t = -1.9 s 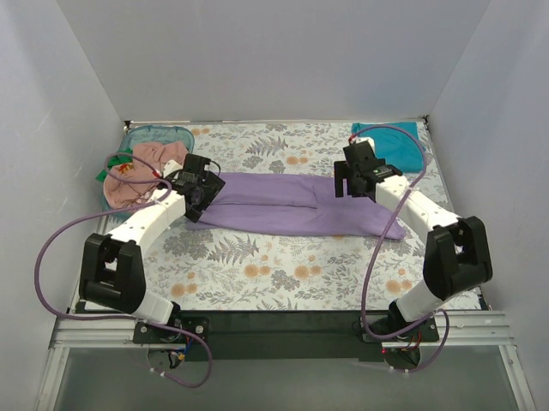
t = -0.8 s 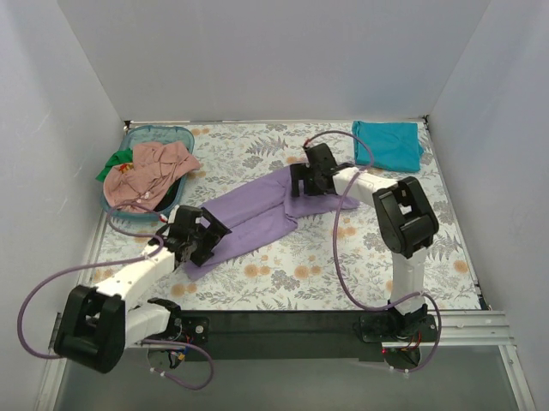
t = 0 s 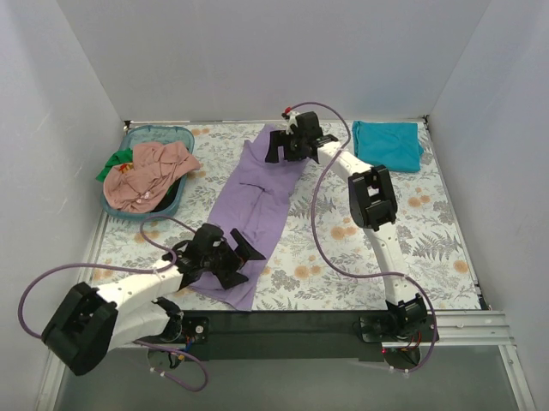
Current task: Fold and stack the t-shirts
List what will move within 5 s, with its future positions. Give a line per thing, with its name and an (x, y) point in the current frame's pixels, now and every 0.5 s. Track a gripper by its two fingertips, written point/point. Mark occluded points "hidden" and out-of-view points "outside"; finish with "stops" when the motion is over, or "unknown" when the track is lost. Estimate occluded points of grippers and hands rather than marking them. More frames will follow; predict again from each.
purple t-shirt: (251, 216) (273, 217) (279, 215) stops
robot's left gripper: (246, 280)/(264, 259) (290, 287)/(316, 273) (298, 284)/(327, 273) (216, 280)/(244, 263) (204, 286)/(230, 267) stops
robot's right gripper: (267, 161)/(286, 158) (274, 149)/(291, 148) (282, 135)/(301, 133) (295, 228)/(318, 218) (285, 285)/(297, 273) (291, 293)/(297, 285) (291, 295)/(293, 293) (288, 290)/(288, 290) (290, 308)/(296, 298) (296, 301)/(296, 301) (281, 294)/(281, 294)

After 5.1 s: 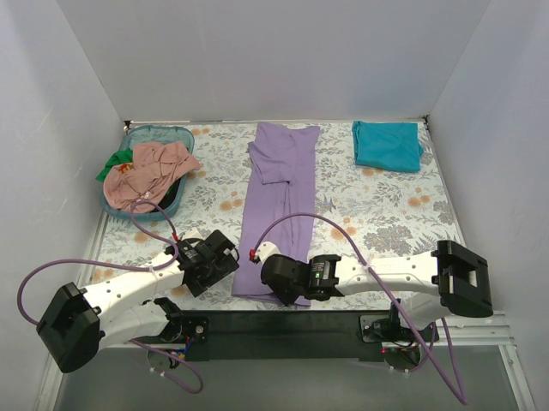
purple t-shirt: (279, 215) (278, 215) (276, 214) (276, 215) (276, 215) (276, 215) (277, 216) (279, 220) (280, 212) (281, 193) (281, 188)
robot's left gripper: (206, 287)/(232, 269) (207, 288)/(233, 269) (206, 289)/(233, 270) (208, 288)/(235, 269) (209, 288)/(235, 270) (218, 294)/(244, 277) (231, 297)/(239, 291) (237, 301)/(239, 300) (251, 268)/(253, 267) (259, 213)/(261, 212) (258, 194)/(260, 193)
robot's right gripper: (279, 293)/(279, 293) (275, 299)/(275, 299) (279, 293)/(279, 293) (277, 303)/(278, 302) (267, 312)/(287, 291) (298, 307)/(316, 296) (304, 304)/(306, 304) (309, 311)/(309, 311) (303, 271)/(303, 271) (312, 218)/(312, 218) (314, 199)/(314, 199)

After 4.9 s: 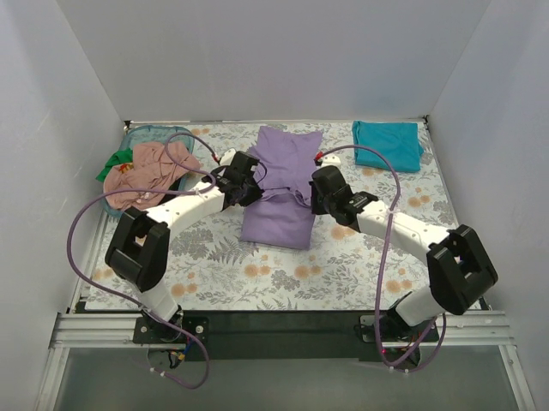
purple t-shirt: (281, 188) (281, 188) (281, 188) (281, 188) (282, 198) (284, 217) (285, 223) (286, 217) (287, 203) (288, 193) (288, 191)
robot's left gripper: (258, 196)/(260, 196) (246, 196)/(270, 183) (233, 224)/(258, 209) (234, 245)/(252, 233) (248, 240)/(249, 239) (245, 276)/(247, 275) (241, 283)/(242, 282) (252, 243)/(253, 242) (249, 185)/(250, 183) (257, 153)/(259, 152) (238, 165)/(263, 151)
robot's right gripper: (314, 202)/(314, 202) (307, 198)/(317, 197) (298, 223)/(321, 218) (302, 248)/(315, 246) (305, 242)/(305, 242) (307, 281)/(307, 281) (310, 294)/(310, 294) (310, 247)/(310, 247) (321, 197)/(321, 197) (326, 174)/(326, 174) (318, 173)/(337, 174)

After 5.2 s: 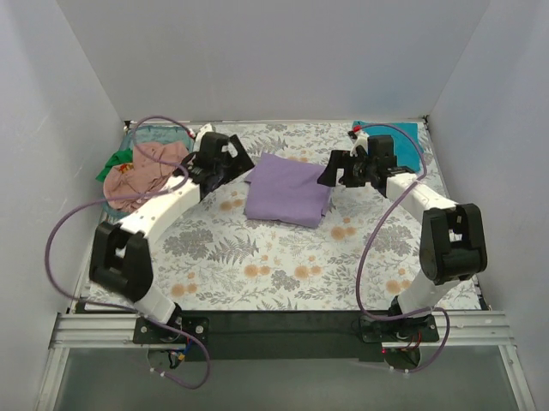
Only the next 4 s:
purple t-shirt: (287, 191) (287, 191) (288, 189) (304, 174) (349, 145) (374, 135) (397, 142) (403, 145) (403, 145)
robot's left gripper: (226, 177)/(251, 162) (200, 223)/(221, 203) (196, 236)/(218, 214) (194, 225)/(213, 203) (187, 222)/(208, 199) (188, 225)/(211, 203) (190, 222)/(214, 201) (190, 215)/(213, 194) (191, 224)/(212, 201)
robot's right gripper: (318, 180)/(338, 180) (313, 198)/(333, 199) (307, 194)/(308, 194) (326, 156)/(326, 156) (376, 117)/(376, 117) (399, 117)/(399, 117) (411, 146)/(436, 150) (395, 143)/(425, 149) (360, 226)/(388, 228)

